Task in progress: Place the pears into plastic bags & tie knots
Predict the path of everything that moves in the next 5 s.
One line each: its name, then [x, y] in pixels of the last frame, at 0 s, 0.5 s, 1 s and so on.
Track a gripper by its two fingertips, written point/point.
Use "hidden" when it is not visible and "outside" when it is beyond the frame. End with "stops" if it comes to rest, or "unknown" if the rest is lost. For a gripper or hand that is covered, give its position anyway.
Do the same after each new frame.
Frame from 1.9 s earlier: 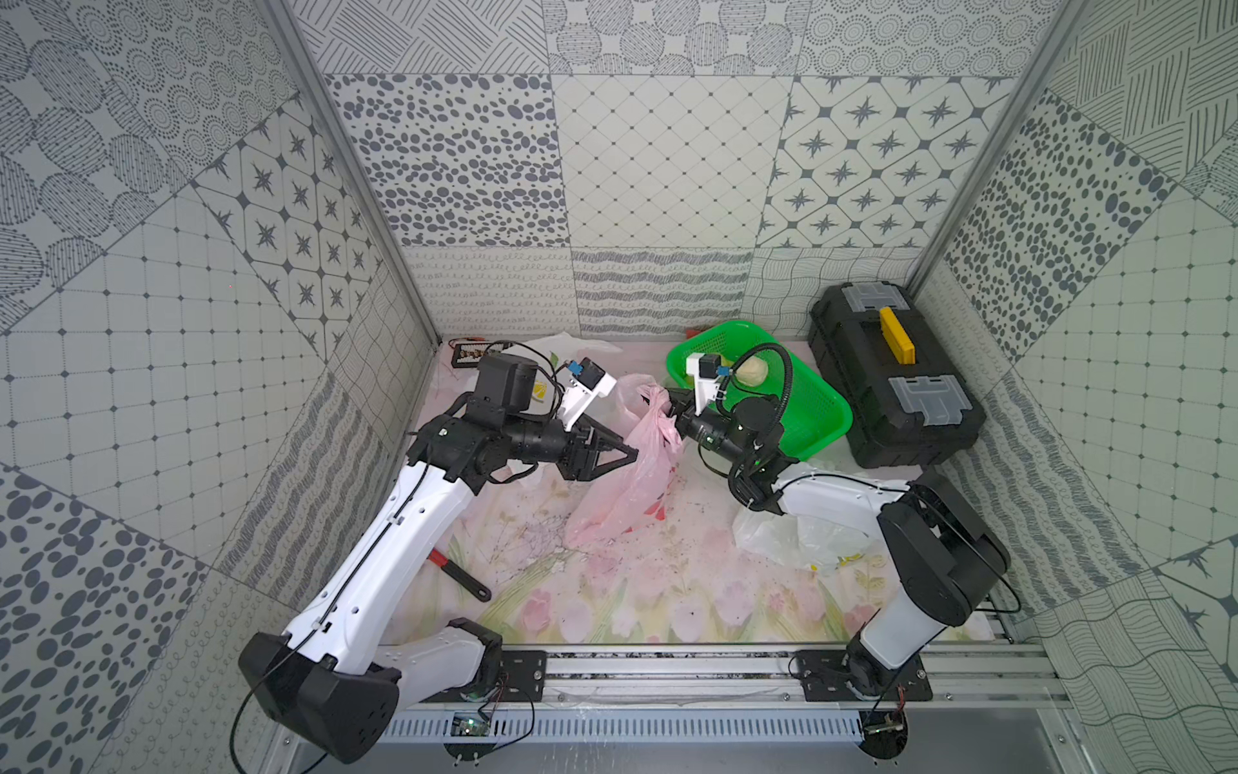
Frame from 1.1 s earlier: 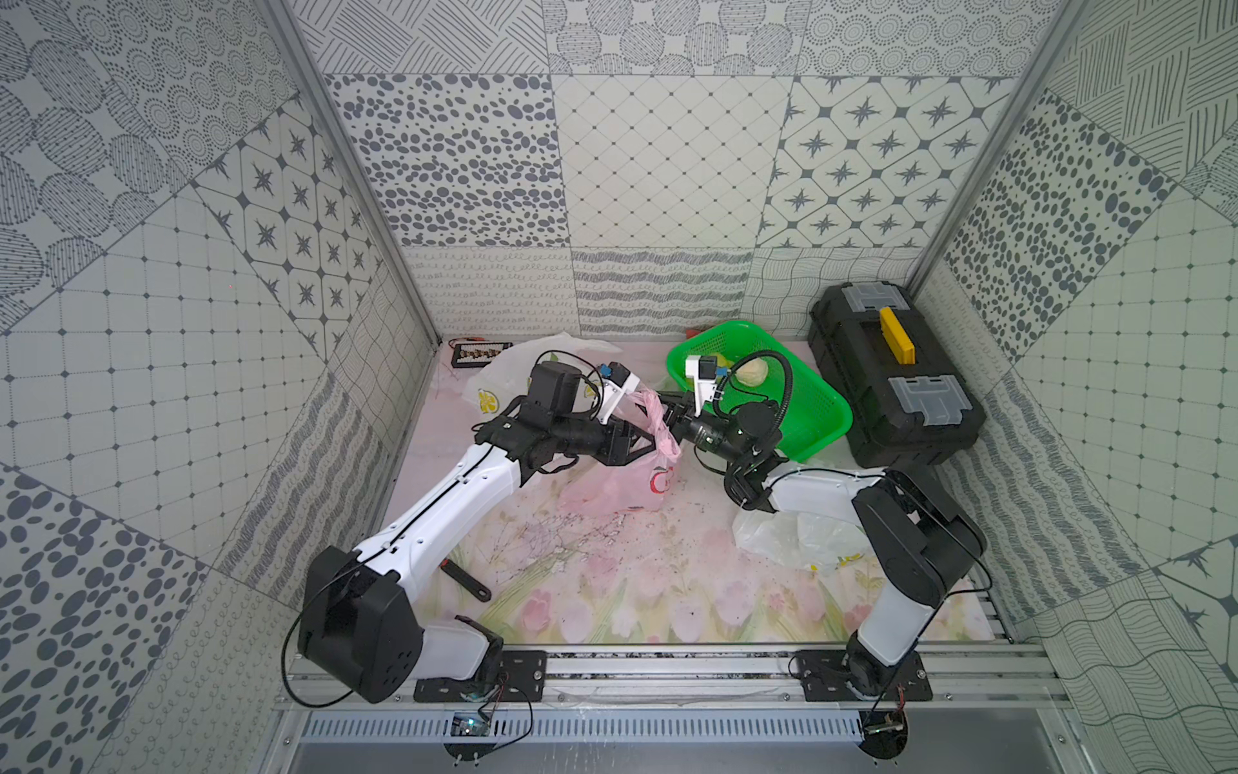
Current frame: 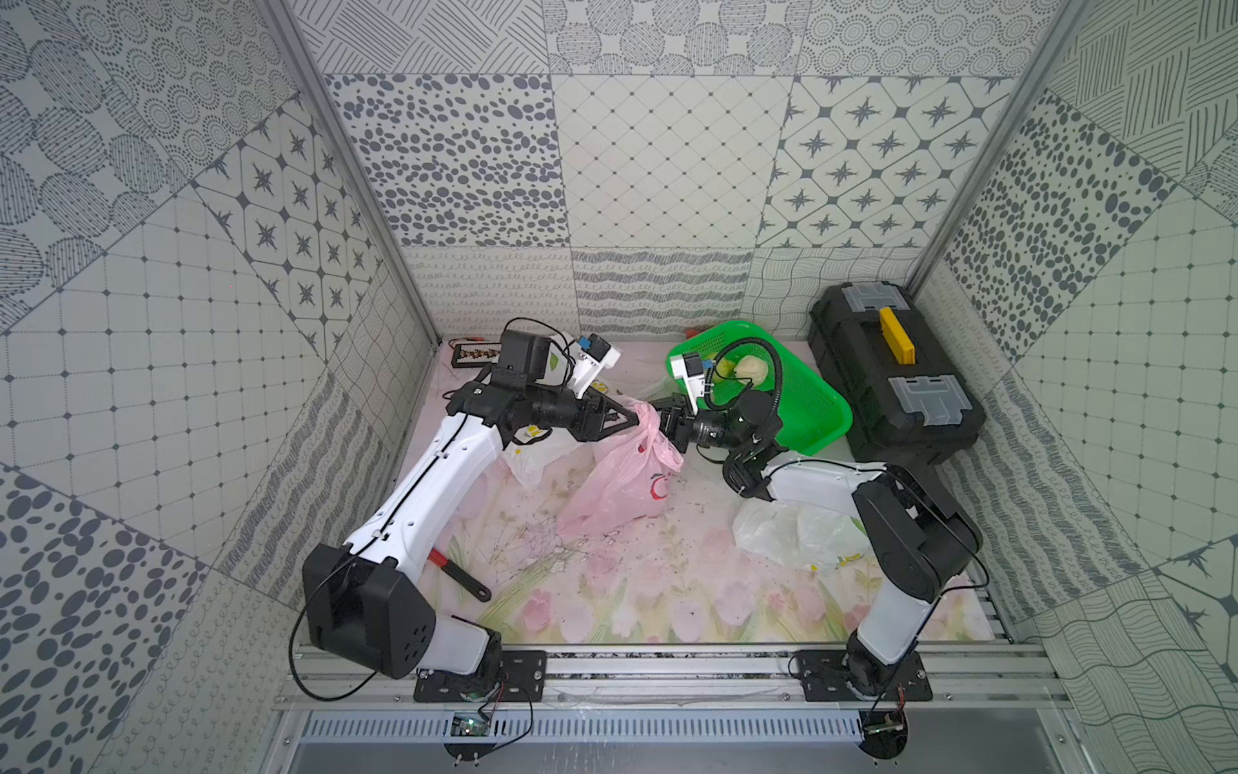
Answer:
pink plastic bag: [625, 478] [627, 486] [626, 485] [623, 484] [621, 484] [625, 482] [642, 476] [640, 482] [639, 483] [638, 484] [654, 486]
robot's left gripper: [627, 412]/[636, 420] [626, 412]/[633, 418] [628, 420]/[628, 420] [619, 416]/[619, 416] [617, 417]/[617, 417] [608, 409]/[608, 409] [580, 423]/[586, 423] [624, 412]/[636, 417] [627, 413]/[639, 420] [640, 427]/[645, 431] [611, 424]/[611, 424]
robot's right gripper: [625, 412]/[625, 412] [623, 418]/[623, 417] [623, 419]/[623, 416] [670, 432]/[679, 427] [656, 457]/[670, 453] [687, 440]/[688, 440] [693, 441]/[693, 441] [688, 437]/[689, 437] [685, 438]/[685, 438] [683, 437]/[684, 437] [722, 440]/[722, 440]

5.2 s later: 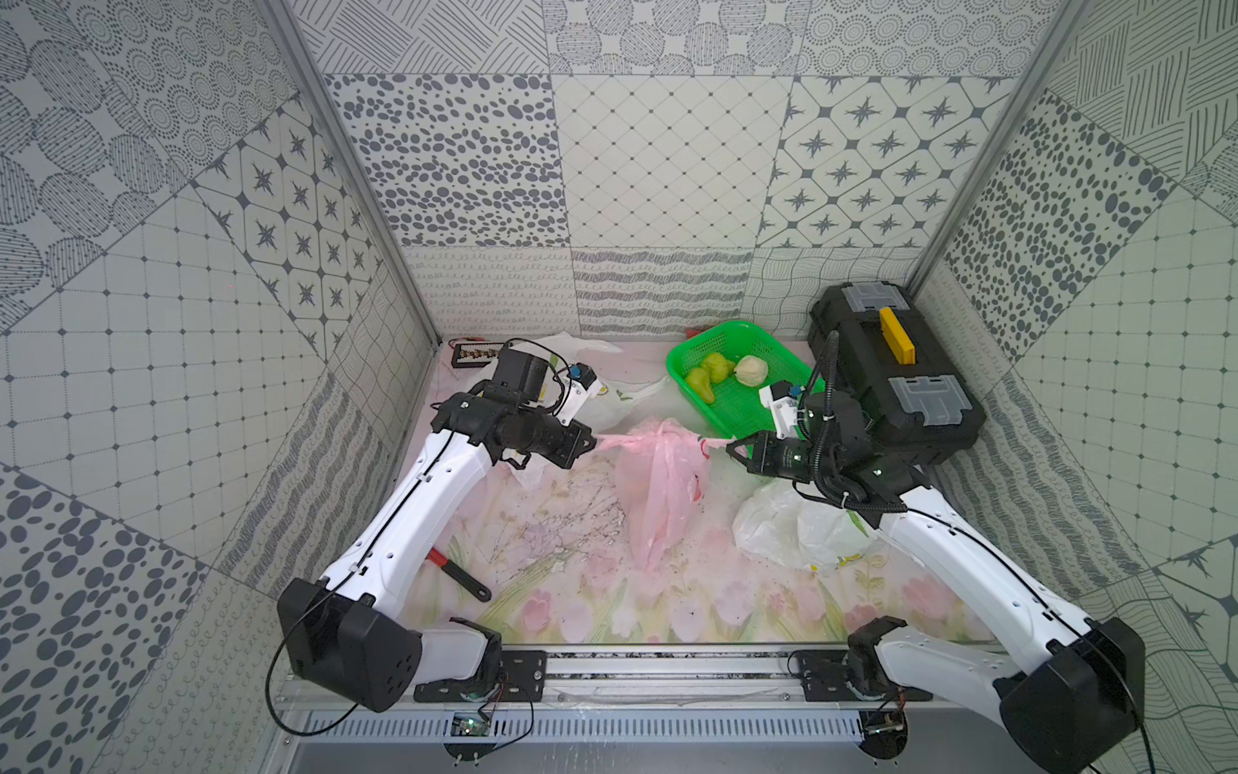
pink plastic bag: [662, 488] [663, 496] [701, 502] [730, 516] [732, 528] stops
white lemon-print plastic bag: [561, 399] [561, 399] [561, 399] [561, 399] [561, 399] [561, 399] [565, 400] [578, 406] [589, 412] [590, 410] [588, 401]
robot's left gripper: [591, 445]/[591, 445] [572, 468]/[572, 468] [603, 466]/[603, 466] [652, 496]/[652, 496] [590, 442]/[625, 449] [561, 413]/[601, 418] [586, 413]/[586, 413] [587, 416]/[587, 416] [606, 420]/[606, 420] [553, 389]/[580, 391] [509, 359]/[551, 356]
robot's right gripper: [731, 447]/[731, 447] [748, 461]/[749, 461] [778, 462]/[779, 462] [829, 481]/[830, 482] [764, 425]/[793, 430] [675, 422]/[701, 421] [664, 415]/[689, 416] [637, 379]/[658, 397] [623, 361]/[639, 375] [627, 352]/[628, 352] [621, 351]/[621, 351]

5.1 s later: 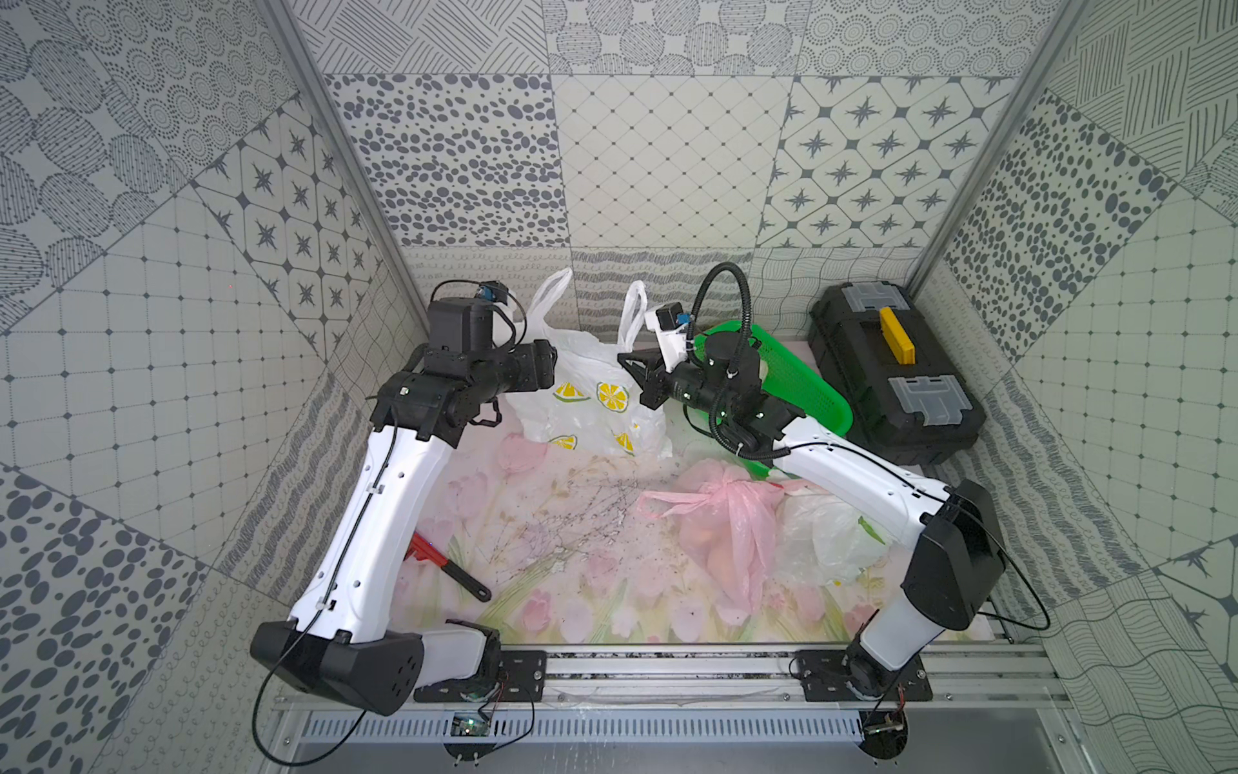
white lemon-print plastic bag: [588, 399] [589, 415] [598, 413] [598, 412] [584, 412] [604, 411] [616, 420] [616, 424] stops
pale beige pear: [750, 370] hidden hidden [750, 370] [750, 370] [750, 370] [749, 371] [749, 373] [750, 353] [710, 336] [640, 356]
robot's left gripper: [511, 356]/[554, 354] [520, 352]/[558, 353] [518, 343]/[550, 345] [539, 339]/[539, 339] [529, 347]/[529, 347] [545, 345]/[545, 345] [573, 353]/[573, 353] [576, 360]/[576, 360] [565, 343]/[565, 343] [579, 352]/[579, 352] [578, 363]/[578, 363]
robot's right gripper: [617, 358]/[617, 358] [616, 370]/[617, 369] [619, 374]/[620, 374] [635, 384]/[636, 383] [674, 383]/[688, 387] [745, 353]/[770, 373] [744, 357]/[771, 377] [742, 361]/[766, 378] [740, 369]/[765, 380] [686, 324]/[709, 320] [622, 380]/[640, 382]

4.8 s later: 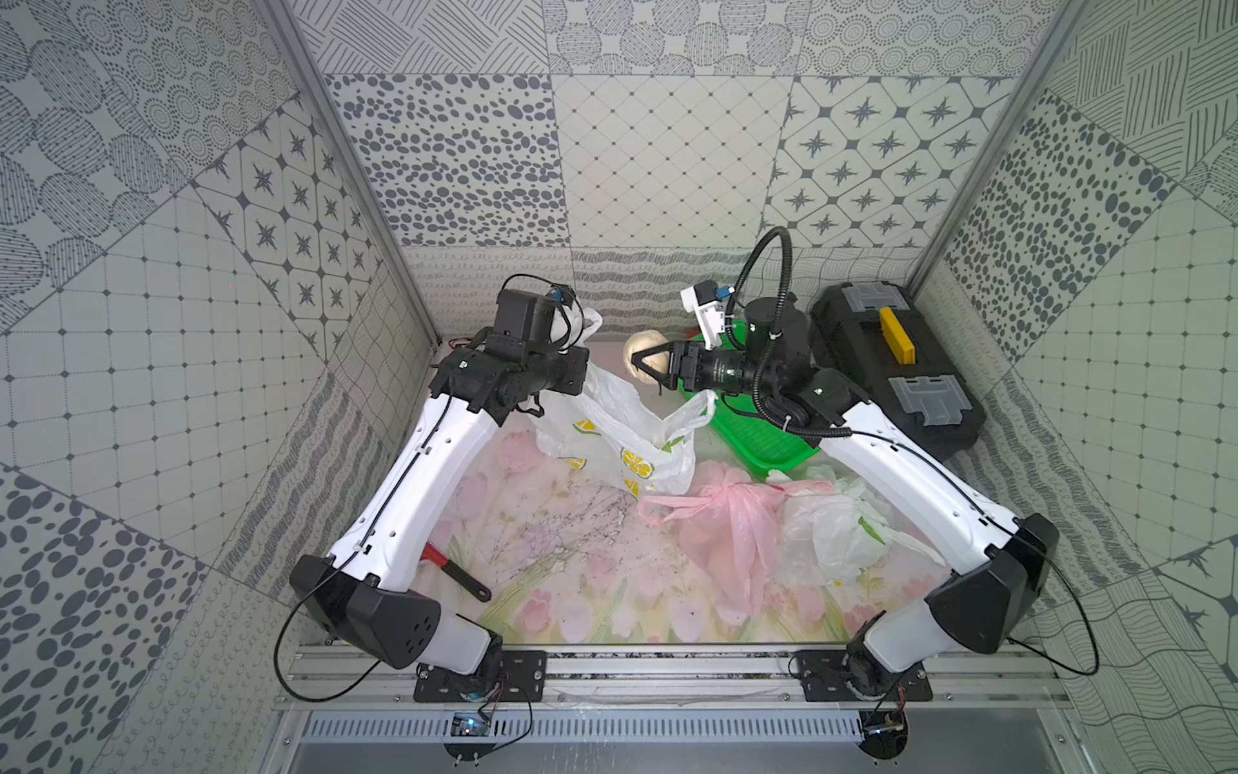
white lemon-print plastic bag: [619, 430] [621, 432] [617, 437] [614, 437] [607, 442] [600, 443] stops
pale beige pear: [646, 354] [631, 360] [607, 389] [617, 407] hidden hidden hidden hidden hidden hidden hidden
yellow pear: hidden [700, 383] hidden hidden hidden hidden [700, 383] [703, 383] [715, 378] [670, 388] [602, 404]
robot's left gripper: [577, 361]/[577, 361] [580, 363]/[580, 363] [575, 364]/[575, 364] [595, 377]/[595, 377] [590, 389]/[590, 389] [570, 398]/[570, 398] [555, 395]/[555, 395] [560, 392]/[560, 392] [561, 386]/[561, 386] [573, 379]/[573, 379] [577, 380]/[577, 380]
robot's right gripper: [633, 359]/[650, 358] [619, 363]/[636, 363] [597, 393]/[616, 393] [606, 405]/[626, 416] [598, 440]/[632, 444] [708, 323]/[727, 340] [702, 366]/[729, 383] [685, 363]/[712, 376] [704, 373]/[719, 379] [655, 342]/[669, 346] [607, 417]/[620, 422]

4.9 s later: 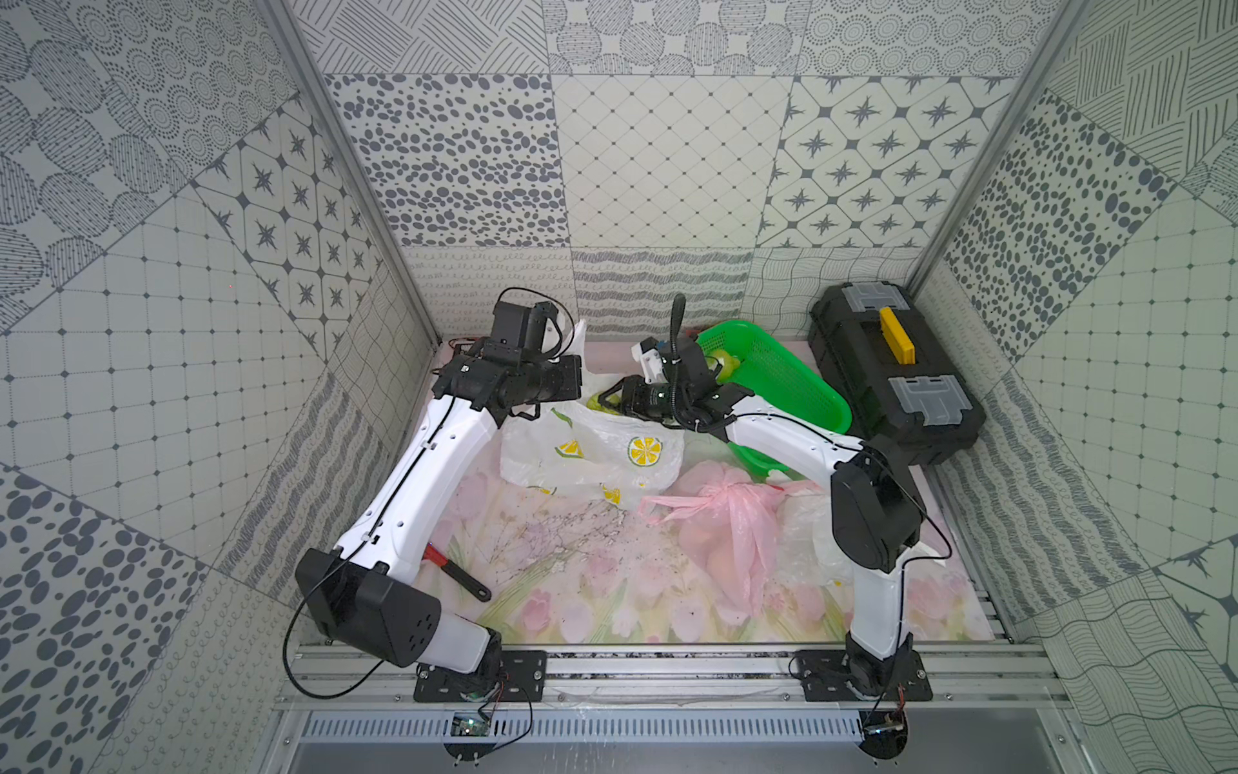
yellow-green pear: [722, 362] [722, 362] [722, 362] hidden hidden [693, 365] [624, 404] [621, 420] [619, 430] hidden hidden
robot's left gripper: [577, 378]/[577, 378] [574, 389]/[574, 389] [573, 394]/[573, 394] [575, 394]/[575, 394] [576, 396]/[576, 396] [576, 388]/[576, 388] [580, 391]/[580, 391] [600, 399]/[600, 399] [597, 405]/[597, 405] [580, 413]/[580, 413] [579, 414]/[579, 414]
robot's right gripper: [599, 400]/[612, 405] [629, 396]/[655, 404] [737, 343]/[762, 362] [711, 352]/[737, 368] [714, 361]/[731, 370] [686, 346]/[710, 349] [614, 421]/[630, 419] [601, 432]/[619, 440] [605, 431]/[639, 433] [703, 375]/[728, 381] [686, 395]/[708, 399]

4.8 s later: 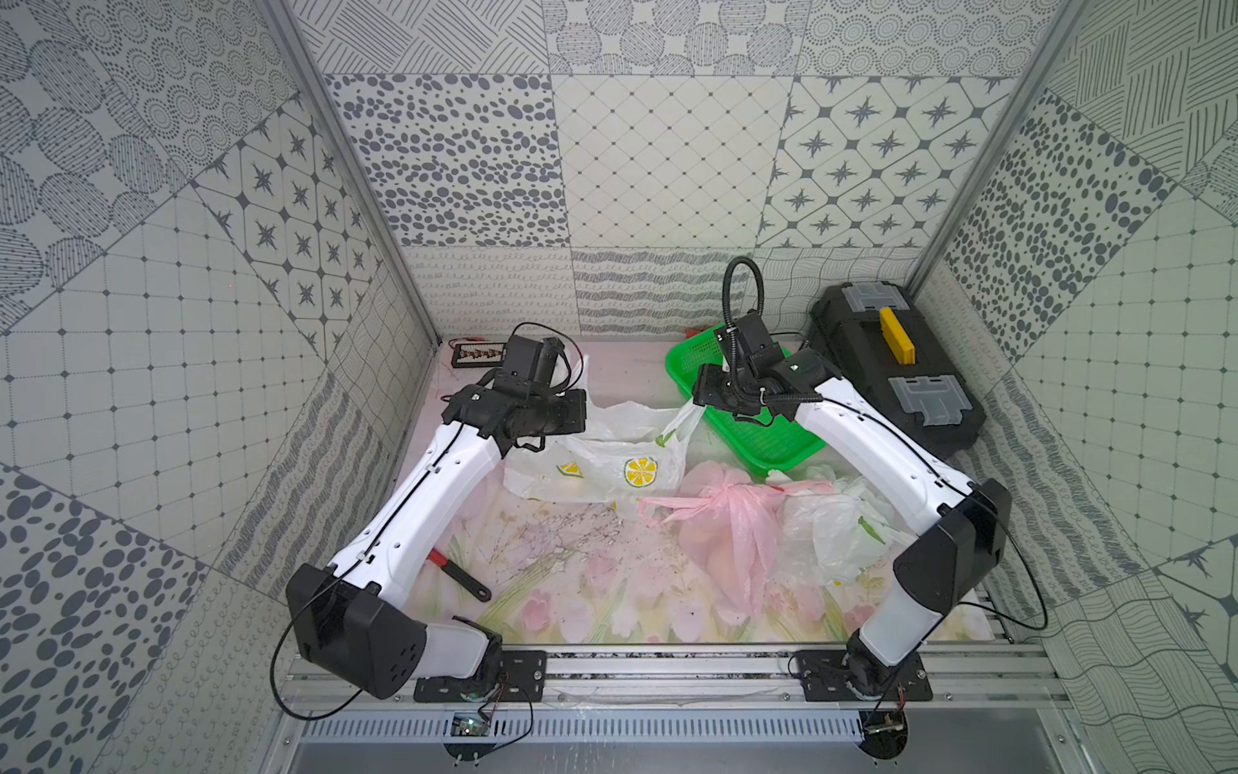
white lemon-print plastic bag: [596, 451] [606, 437] [615, 424] [607, 447] [611, 451] [615, 451] [615, 450] [615, 449] [615, 445] [612, 440] [606, 441]
robot's left gripper: [580, 413]/[580, 413] [553, 410]/[553, 410] [540, 399]/[540, 399] [577, 404]/[577, 404] [596, 397]/[596, 397] [606, 401]/[606, 401] [563, 408]/[591, 414] [566, 394]/[592, 413] [598, 386]/[604, 395] [599, 386]/[599, 386] [583, 394]/[583, 394]
robot's right gripper: [694, 390]/[724, 396] [659, 369]/[661, 369] [640, 322]/[641, 322] [651, 366]/[679, 356] [582, 348]/[605, 337] [585, 346]/[592, 345] [582, 346]/[582, 346] [575, 360]/[576, 360] [574, 358]/[574, 359] [629, 345]/[643, 346] [682, 405]/[707, 396]

